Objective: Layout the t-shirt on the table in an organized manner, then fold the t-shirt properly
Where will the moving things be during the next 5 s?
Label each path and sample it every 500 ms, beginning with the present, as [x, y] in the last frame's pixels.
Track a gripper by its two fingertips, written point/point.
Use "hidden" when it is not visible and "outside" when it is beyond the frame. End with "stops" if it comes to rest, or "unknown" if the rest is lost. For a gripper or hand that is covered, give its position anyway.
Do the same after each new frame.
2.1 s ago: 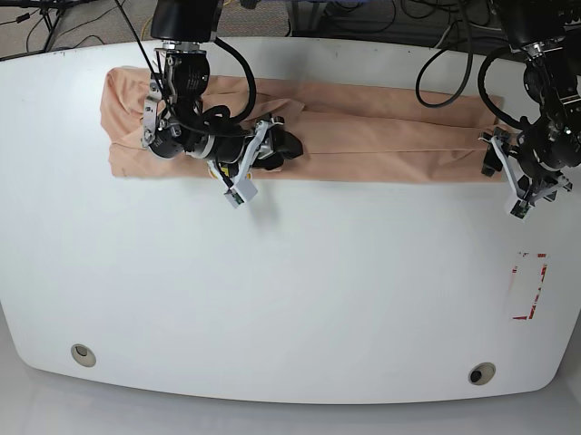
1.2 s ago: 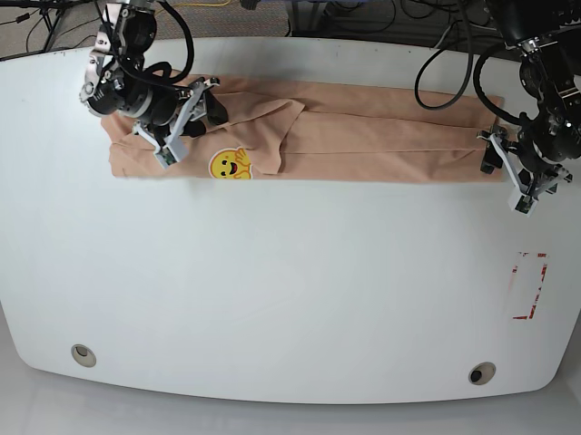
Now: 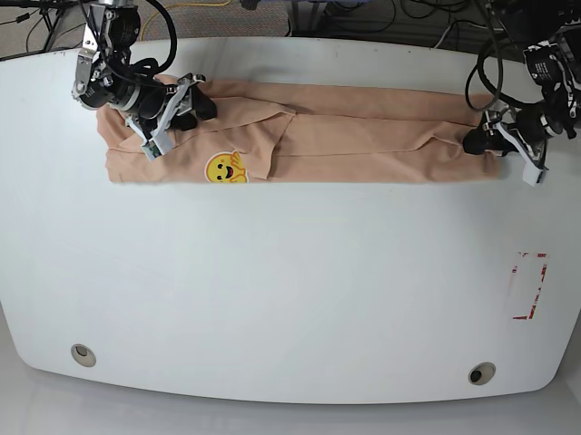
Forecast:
peach t-shirt: [295, 133] [293, 133] [279, 134] [259, 135] [247, 136] [241, 136] [246, 139] [249, 140] [251, 142] [273, 147] [296, 152]
robot's left gripper: [490, 153]/[469, 152] [464, 139]/[461, 138] [429, 156]/[425, 153] [345, 172]/[341, 168] [323, 169]/[320, 166] [310, 173]/[292, 157] [302, 189]/[286, 167] [357, 181]/[346, 169] [360, 158]/[352, 149] [385, 167]/[378, 159] [420, 174]/[412, 167]
robot's right gripper: [211, 118]/[194, 125] [211, 118]/[194, 125] [212, 118]/[195, 125] [212, 118]/[195, 125] [215, 118]/[198, 125] [215, 118]/[198, 125] [215, 120]/[198, 127] [222, 121]/[204, 128] [221, 130]/[203, 139] [175, 159]/[144, 165] [147, 156]/[117, 150]

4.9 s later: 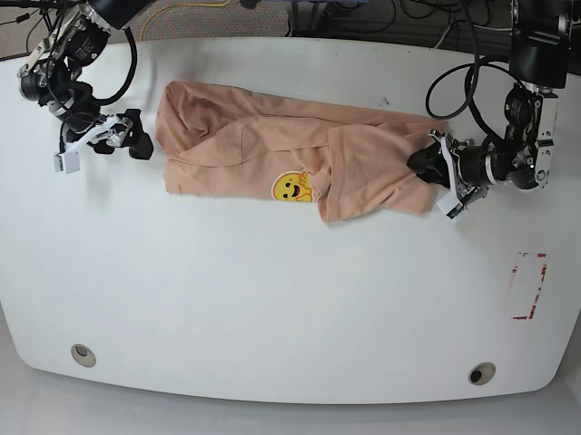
peach t-shirt: [295, 152] [298, 153] [300, 154] [302, 155] [273, 165] [253, 171] [252, 172] [254, 172] [263, 172] [272, 173] [274, 174]
robot's left gripper: [419, 174]/[411, 167] [420, 174]/[412, 167] [419, 173]/[411, 166] [415, 172]/[407, 165] [369, 191]/[360, 183] [349, 196]/[340, 187] [357, 195]/[348, 186] [368, 190]/[359, 181] [382, 190]/[374, 181] [391, 190]/[382, 181] [391, 190]/[382, 181]
robot's right gripper: [143, 160]/[110, 155] [174, 151]/[148, 145] [216, 163]/[190, 160] [209, 171]/[205, 171] [171, 183]/[165, 184] [170, 181]/[164, 182] [162, 171]/[133, 173] [140, 169]/[114, 165] [135, 173]/[114, 163] [155, 180]/[136, 170] [185, 183]/[165, 177]

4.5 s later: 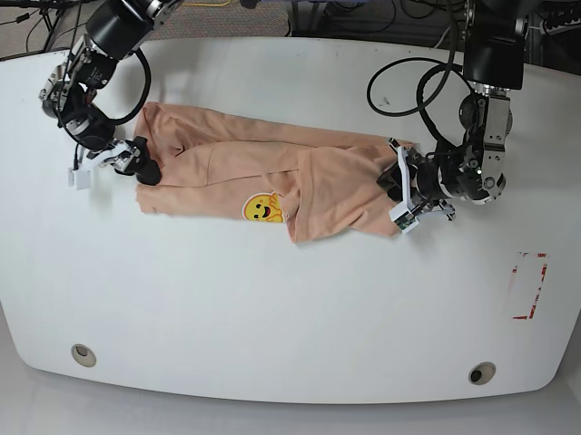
peach t-shirt: [272, 173] [274, 174] [275, 176] [277, 183] [283, 196] [288, 200] [290, 197] [292, 197] [296, 199] [299, 200] [302, 200]
robot's left gripper: [391, 190]/[382, 181] [391, 190]/[382, 181] [390, 190]/[382, 181] [381, 194]/[372, 185] [364, 202]/[355, 192] [343, 198]/[334, 189] [346, 215]/[336, 206] [374, 209]/[364, 202] [358, 197]/[349, 191] stops
robot's right gripper: [155, 180]/[136, 170] [185, 183]/[165, 177] [173, 179]/[170, 178] [185, 200]/[183, 200] [240, 212]/[237, 213] [271, 235]/[268, 236] [268, 237]/[266, 238] [266, 236]/[263, 237] [298, 237]/[296, 239] [338, 228]/[334, 230] [355, 218]/[327, 232]

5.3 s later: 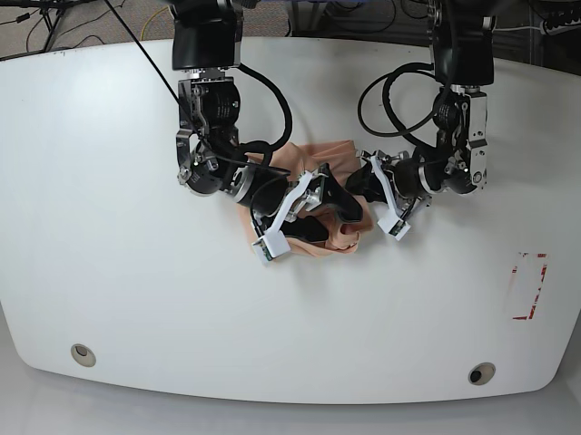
robot's left gripper: [359, 198]/[350, 193] [378, 221]/[368, 216] [453, 236]/[444, 233] [500, 227]/[492, 225] [502, 228]/[494, 226] [501, 222]/[492, 220] [500, 227]/[491, 224] [494, 230]/[484, 226] [446, 217]/[437, 209] [379, 192]/[371, 181] [321, 168]/[313, 157]
robot's right gripper: [355, 221]/[327, 236] [324, 226]/[293, 249] [304, 197]/[277, 215] [372, 161]/[349, 185] [364, 200]/[338, 226] [341, 191]/[316, 213] [379, 193]/[355, 217] [313, 220]/[287, 243] [288, 186]/[279, 193] [283, 244]/[273, 253] [296, 256]/[286, 263]

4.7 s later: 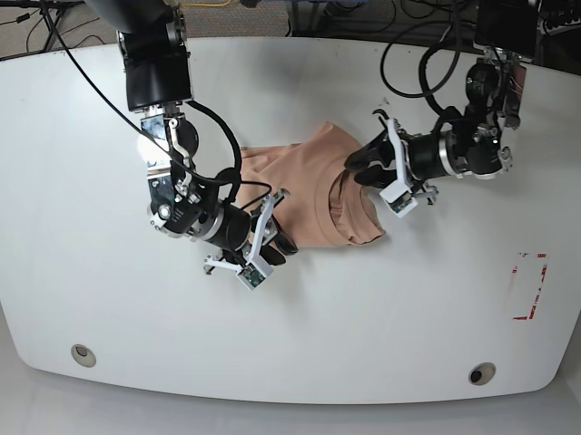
peach t-shirt: [309, 191] [303, 189] [297, 187] [298, 190] [304, 196] [313, 199] [315, 192] [315, 190] [314, 191] stops
robot's left gripper: [350, 180]/[342, 169] [331, 161]/[322, 151] [358, 180]/[350, 171] [381, 225]/[372, 217] [380, 249]/[371, 238] [334, 172]/[326, 162] [369, 168]/[361, 159] [387, 171]/[379, 161] [347, 180]/[338, 169] [351, 168]/[342, 157] [328, 196]/[318, 185]
robot's right gripper: [293, 253]/[283, 261] [281, 247]/[273, 253] [251, 213]/[242, 218] [247, 189]/[238, 195] [248, 206]/[238, 213] [272, 187]/[263, 194] [278, 171]/[269, 177] [282, 214]/[271, 221] [288, 244]/[278, 250] [273, 251]/[264, 256] [232, 276]/[221, 283]

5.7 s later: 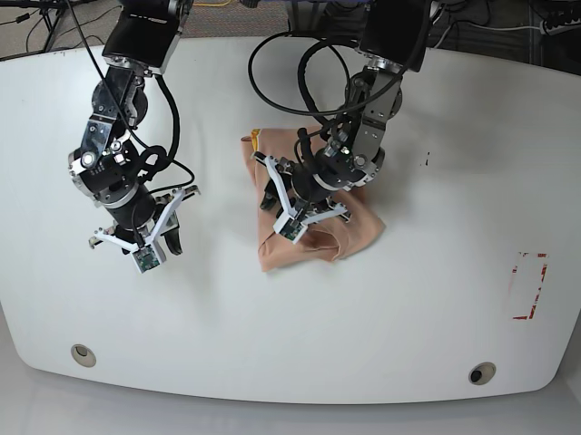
peach t-shirt: [311, 197] [329, 201] [410, 202] [488, 188] [561, 169] [572, 165] [579, 161] stops
robot's left gripper: [278, 216]/[266, 209] [310, 205]/[299, 199] [395, 203]/[385, 197] [476, 187]/[466, 180] [548, 166]/[539, 159] [560, 176]/[551, 170] [483, 224]/[471, 217] [463, 181]/[450, 177] [468, 56]/[455, 50] outside outside
robot's right gripper: [178, 252]/[166, 258] [173, 246]/[161, 251] [172, 233]/[160, 238] [179, 224]/[167, 230] [185, 206]/[173, 211] [189, 196]/[177, 201] [187, 222]/[175, 228] [186, 163]/[174, 168] [202, 46]/[190, 50] outside outside

